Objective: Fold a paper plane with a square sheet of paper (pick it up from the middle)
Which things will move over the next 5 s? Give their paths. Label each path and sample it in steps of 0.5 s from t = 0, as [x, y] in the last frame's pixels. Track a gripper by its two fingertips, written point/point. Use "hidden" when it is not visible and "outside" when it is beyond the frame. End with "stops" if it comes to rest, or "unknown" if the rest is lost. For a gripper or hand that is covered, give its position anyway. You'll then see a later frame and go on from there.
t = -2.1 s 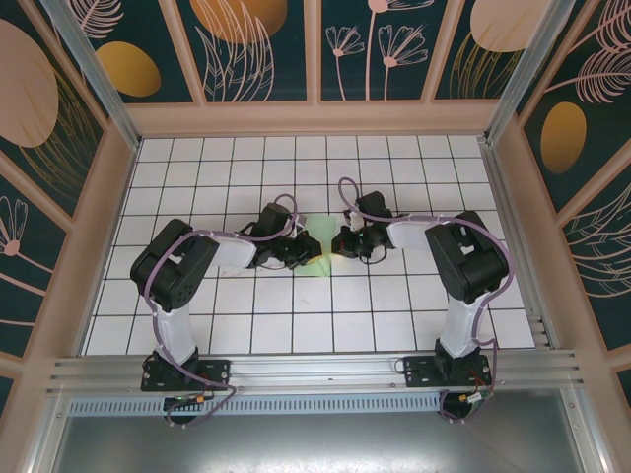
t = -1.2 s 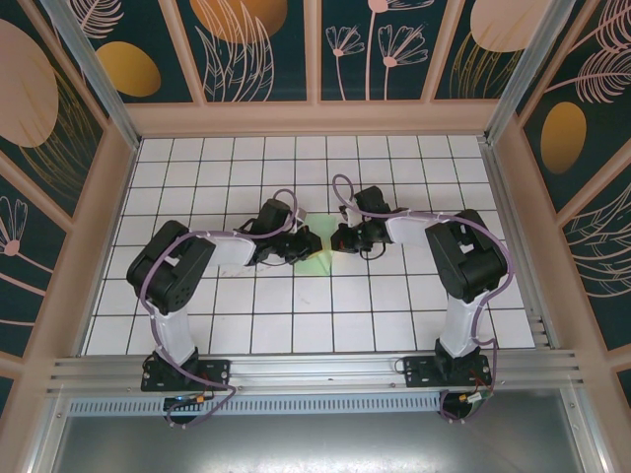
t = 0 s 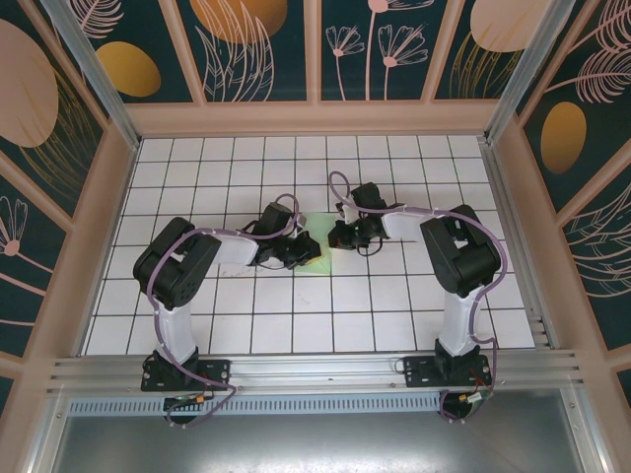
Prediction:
robot's right gripper: [329, 244]/[330, 244] [330, 245]/[330, 245] [329, 245]/[330, 245] [329, 245]/[330, 245] [328, 245]/[329, 245] [328, 245]/[329, 245] [328, 245]/[328, 245] [333, 232]/[336, 232] [326, 245]/[327, 245] stops

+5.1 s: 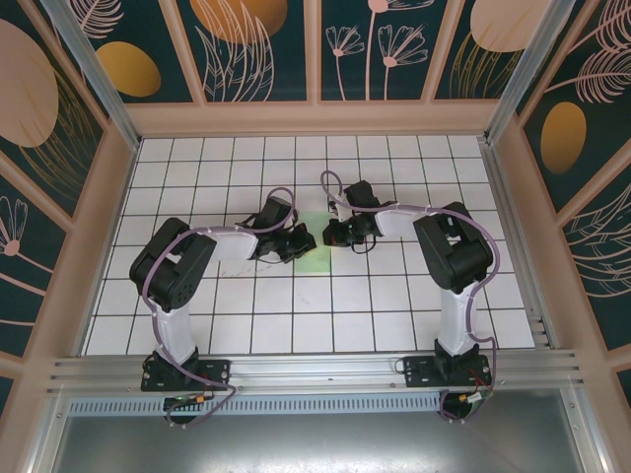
robot's left gripper: [314, 247]/[315, 247] [311, 247]/[312, 246] [294, 237]/[295, 236] [303, 229]/[304, 229] [305, 242]/[305, 242] stops
robot's right gripper: [325, 242]/[325, 242] [325, 243]/[326, 243] [325, 243]/[326, 243] [325, 242]/[326, 242] [325, 242]/[326, 242] [323, 228]/[324, 228] [310, 253]/[310, 253] [314, 259]/[315, 259] [323, 263]/[323, 263] [333, 272]/[333, 272] [321, 252]/[321, 252]

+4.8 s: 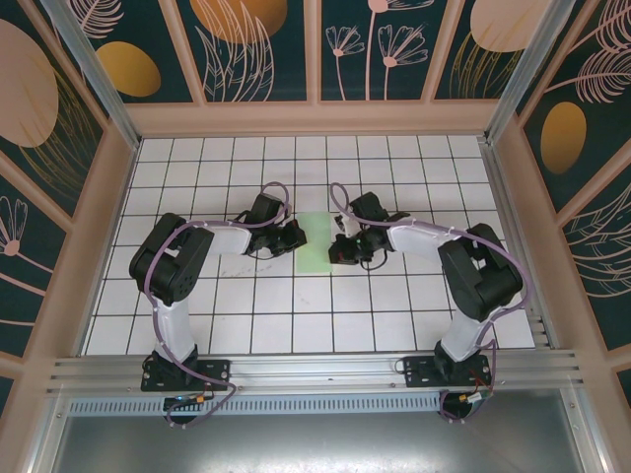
light green paper: [314, 242] [314, 242] [314, 242] [314, 242] [314, 242] [314, 242] [314, 242] [314, 239] [315, 236] [315, 232] [282, 207]
robot's left gripper: [304, 243]/[304, 242] [304, 243]/[304, 242] [304, 242]/[305, 242] [293, 217]/[311, 207] [276, 237]/[299, 223] [285, 240]/[303, 225] [299, 249]/[310, 238] [305, 244]/[314, 235] [313, 236]/[317, 232] [316, 229]/[316, 229] [284, 195]/[285, 195]
robot's right gripper: [330, 261]/[331, 261] [321, 257]/[322, 257] [335, 274]/[335, 274] [336, 227]/[346, 230] [328, 237]/[334, 239] [326, 237]/[327, 237] [329, 234]/[329, 235] [332, 234]/[333, 234] [333, 229]/[339, 233] [342, 203]/[355, 212] [350, 180]/[371, 193]

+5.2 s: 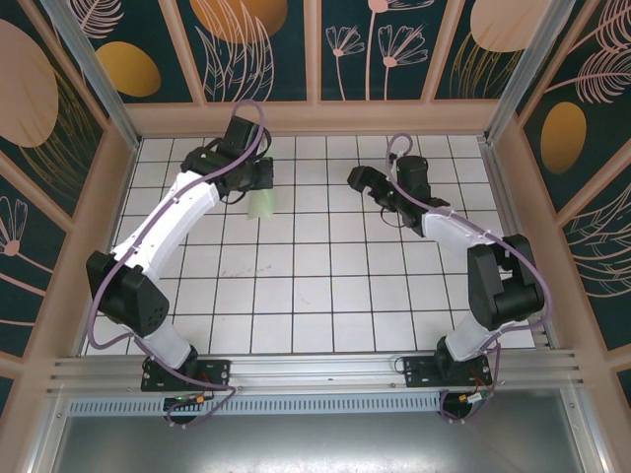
light green paper: [260, 192] [212, 203] [240, 219] [251, 219] [261, 220] [270, 221] [269, 222] [269, 230] [295, 240] stops
robot's left gripper: [261, 177]/[261, 177] [230, 205]/[230, 206] [252, 222]/[253, 222] [268, 228]/[280, 231] [293, 201]/[320, 200] [234, 216]/[262, 203] [244, 234]/[260, 223] [254, 248]/[267, 237] [284, 258]/[294, 245] [269, 237]/[276, 229] [272, 239]/[277, 234]
robot's right gripper: [352, 176]/[374, 189] [359, 188]/[382, 202] [364, 193]/[387, 210] [364, 197]/[386, 214] [358, 199]/[379, 214] [291, 198]/[304, 204] [267, 203]/[278, 208] [283, 207]/[294, 213] [312, 217]/[321, 222] [290, 231]/[293, 233] [289, 244]/[292, 245]

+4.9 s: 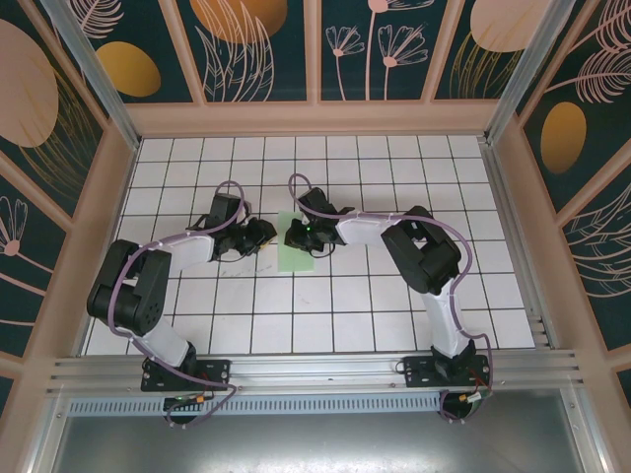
robot's left gripper: [271, 239]/[275, 234] [285, 238]/[287, 237] [289, 248]/[290, 248] [289, 249]/[289, 248] [289, 249]/[289, 249] [289, 249]/[289, 249] [289, 244]/[290, 243] stops
robot's right gripper: [288, 243]/[291, 244] [292, 241]/[300, 243] [320, 250]/[334, 257] [316, 254]/[326, 259] [312, 258]/[320, 262] [313, 262]/[318, 265] [317, 261]/[317, 261] [316, 258]/[317, 259] [299, 246]/[300, 247] [297, 248]/[297, 248] [293, 247]/[294, 248]

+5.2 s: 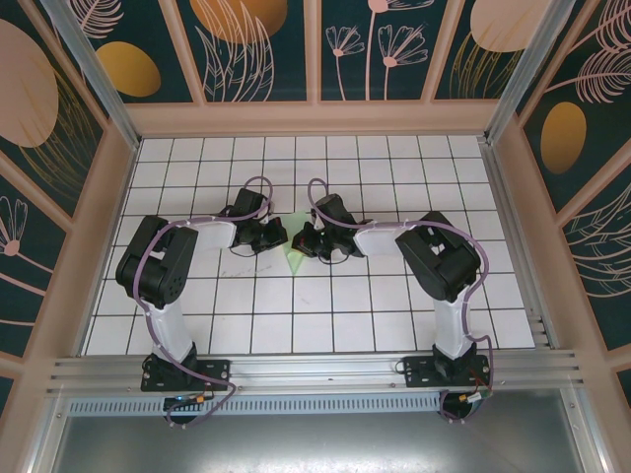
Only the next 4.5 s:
robot's left gripper: [286, 240]/[286, 240] [286, 240]/[286, 240] [286, 240]/[286, 240] [286, 240]/[286, 240] [279, 234]/[281, 233] [270, 232]/[275, 229] [273, 238]/[276, 237] [280, 246]/[281, 245] [286, 248]/[286, 247] [283, 250]/[284, 249]

